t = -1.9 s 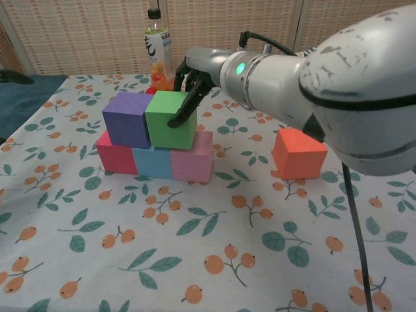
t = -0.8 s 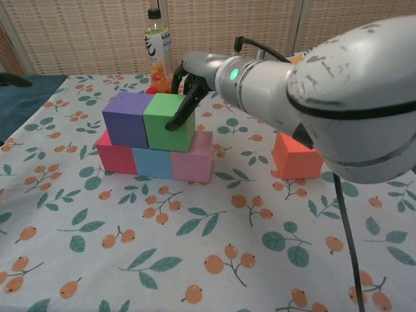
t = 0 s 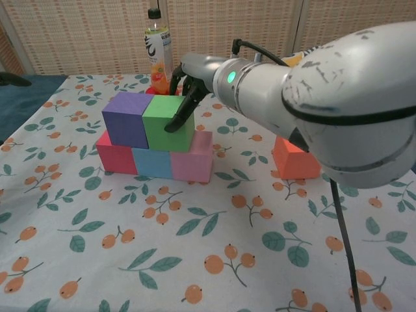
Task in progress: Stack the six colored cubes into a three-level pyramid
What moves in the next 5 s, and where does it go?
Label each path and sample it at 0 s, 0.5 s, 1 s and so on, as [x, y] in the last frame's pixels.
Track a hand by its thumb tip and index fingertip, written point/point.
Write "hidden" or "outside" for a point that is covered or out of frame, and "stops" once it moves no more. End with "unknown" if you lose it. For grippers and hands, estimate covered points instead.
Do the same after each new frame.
orange cube: [299, 153] [299, 153] [299, 153] [299, 153] [299, 153] [299, 153] [299, 153] [298, 145] [277, 103] [217, 66] [157, 71]
left robot hand: [3, 143]/[31, 84] [2, 143]/[30, 84] [1, 143]/[30, 83] [1, 143]/[29, 83] [0, 133]/[20, 75] [0, 138]/[8, 80] [0, 138]/[12, 81] [0, 136]/[14, 79] [0, 140]/[25, 87] [5, 140]/[32, 94] [2, 143]/[29, 97]
right robot hand: [166, 130]/[172, 96] [165, 129]/[172, 97] [166, 131]/[169, 78] [166, 128]/[168, 69] [231, 101]/[224, 40] [307, 147]/[280, 96] [322, 171]/[287, 126] [317, 160]/[286, 121] [295, 120]/[268, 75] [233, 81]/[213, 35] [172, 84]/[155, 41]

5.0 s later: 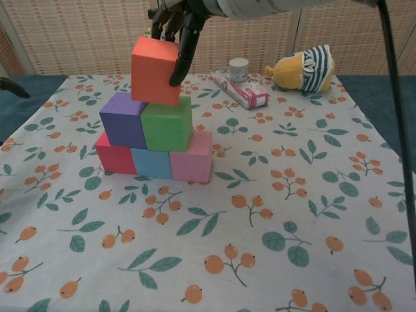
orange cube: [157, 71] [144, 77] [136, 82] [135, 84] [135, 84] [135, 84] [133, 81] [135, 82] [138, 83] stops
left robot hand: [2, 143]/[29, 97] [1, 144]/[28, 97] [0, 144]/[27, 97] [0, 144]/[24, 95] [0, 143]/[21, 93] [0, 142]/[20, 91] [0, 142]/[18, 90] [0, 142]/[20, 91] [0, 143]/[22, 92] stops
right robot hand: [172, 84]/[155, 41] [158, 90]/[144, 48] [150, 95]/[133, 48] [148, 95]/[123, 38] [151, 97]/[124, 52] [148, 97]/[125, 56] [146, 94]/[125, 53] [148, 94]/[129, 53] [149, 96]/[133, 55] [149, 99]/[130, 51] [155, 90]/[134, 32]

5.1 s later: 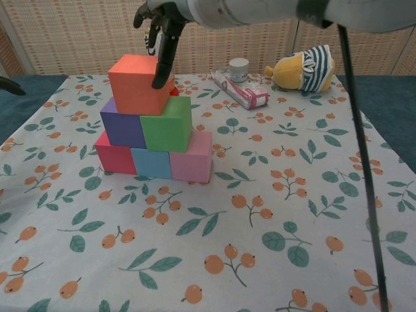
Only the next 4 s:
left robot hand: [0, 144]/[25, 94] [35, 158]/[64, 111] [68, 168]/[98, 122] [79, 174]/[106, 129] [81, 176]/[108, 131] [81, 175]/[108, 130] [74, 175]/[104, 129] [0, 140]/[6, 83] outside
right robot hand: [156, 87]/[136, 27] [226, 84]/[212, 24] [222, 124]/[213, 69] [200, 124]/[195, 69] [192, 123]/[188, 68] [191, 121]/[189, 65] [197, 119]/[192, 62] [320, 107]/[307, 38] outside

